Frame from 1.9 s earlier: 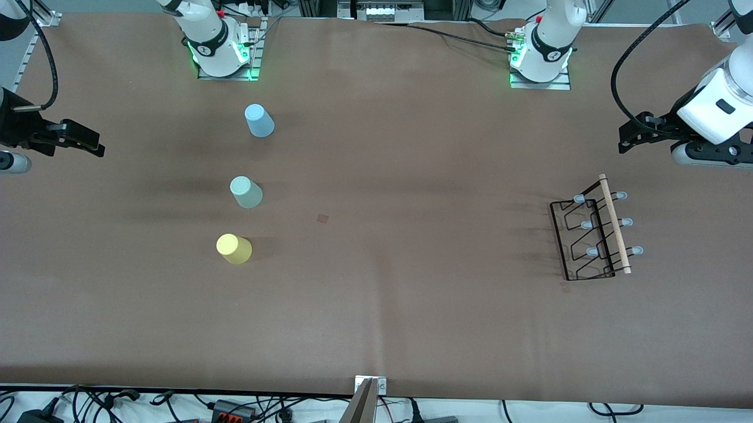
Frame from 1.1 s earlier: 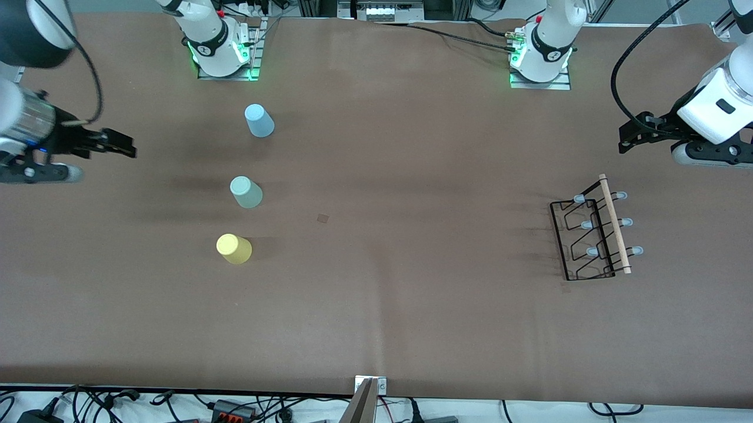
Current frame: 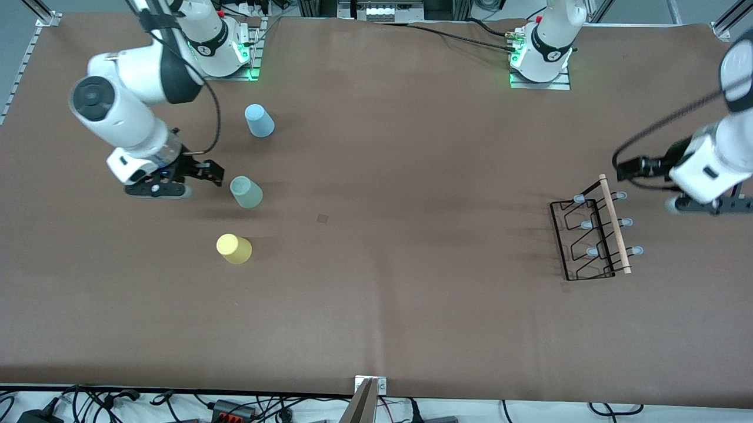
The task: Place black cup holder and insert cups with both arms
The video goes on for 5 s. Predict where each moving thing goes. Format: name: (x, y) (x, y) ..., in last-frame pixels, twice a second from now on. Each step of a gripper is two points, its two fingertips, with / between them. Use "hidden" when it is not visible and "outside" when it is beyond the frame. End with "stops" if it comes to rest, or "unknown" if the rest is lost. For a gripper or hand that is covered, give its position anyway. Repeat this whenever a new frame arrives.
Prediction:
black wire cup holder with wooden handle: (594, 231) (594, 231) (594, 231) (594, 231) (593, 232) (579, 229) (511, 211) (453, 199) (422, 195) (410, 194) (408, 194)
pale green cup: (246, 192) (246, 192) (246, 192) (246, 192) (246, 192) (246, 192) (246, 192) (238, 194) (218, 193) (214, 187) (220, 178)
robot's left gripper: (619, 178)/(663, 178) (618, 230)/(657, 228) (595, 230)/(626, 229) (602, 230)/(617, 229) (606, 230)/(612, 230) (605, 227)/(612, 227) (532, 209)/(538, 209) (455, 192)/(462, 193) (418, 188)/(424, 188) (405, 190)/(411, 190) (401, 195)/(427, 196)
robot's right gripper: (184, 183)/(218, 184) (208, 187)/(240, 187) (220, 189)/(250, 188) (224, 187)/(254, 186) (226, 187)/(256, 186) (227, 188)/(256, 186) (232, 188)/(252, 188) (228, 189)/(248, 188) (199, 186)/(221, 185) (184, 176)/(208, 176) (178, 171)/(203, 172)

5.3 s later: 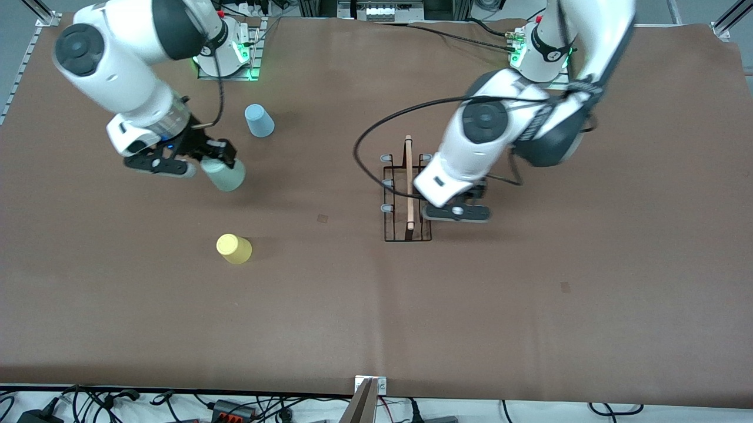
pale green cup: (224, 173) (297, 151) (353, 144) (381, 148) (387, 158) (388, 165) stops
robot's left gripper: (426, 196)/(464, 198) (523, 208)/(564, 213) (588, 208)/(632, 216) (629, 189)/(681, 196) (629, 190)/(680, 197) (629, 190)/(680, 196) (627, 175)/(677, 179) (616, 157)/(665, 162) stops
robot's right gripper: (208, 162)/(232, 165) (283, 137)/(305, 144) (351, 128)/(372, 138) (373, 137)/(393, 146) (377, 139)/(398, 148) (371, 142)/(401, 154) (279, 181)/(313, 189) (204, 215)/(240, 214) (210, 236)/(243, 233) (213, 245)/(245, 241) (219, 246)/(241, 243)

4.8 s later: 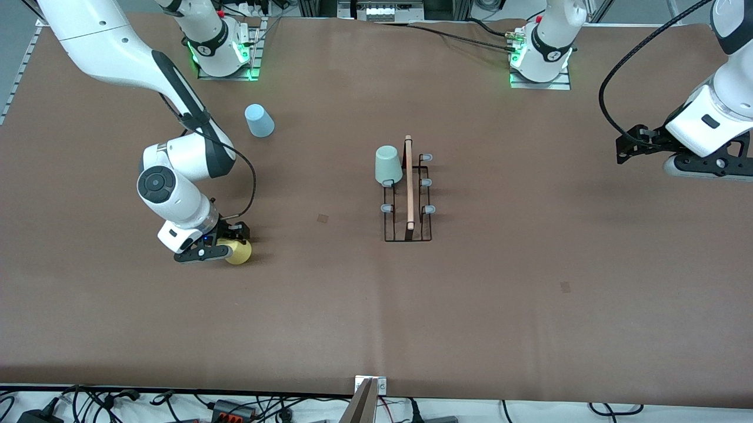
yellow cup: (234, 248) (233, 252) (253, 225) (337, 205) (377, 201) (384, 199) (384, 201) (385, 207) stops
robot's right gripper: (216, 245)/(243, 242) (218, 248)/(240, 245) (239, 214)/(265, 215) (337, 184)/(361, 190) (365, 189)/(388, 195) (375, 187)/(397, 193) (374, 190)/(396, 196) (366, 191)/(397, 200) (345, 199)/(379, 207) (218, 199)/(258, 206) (81, 163)/(125, 168)

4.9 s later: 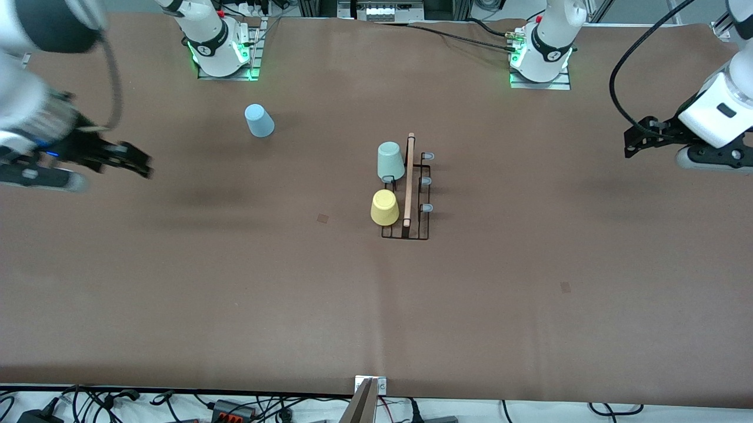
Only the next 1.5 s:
robot's right gripper: (99, 168)/(143, 173) (20, 131)/(65, 140) (40, 147)/(85, 152) (37, 150)/(83, 153)

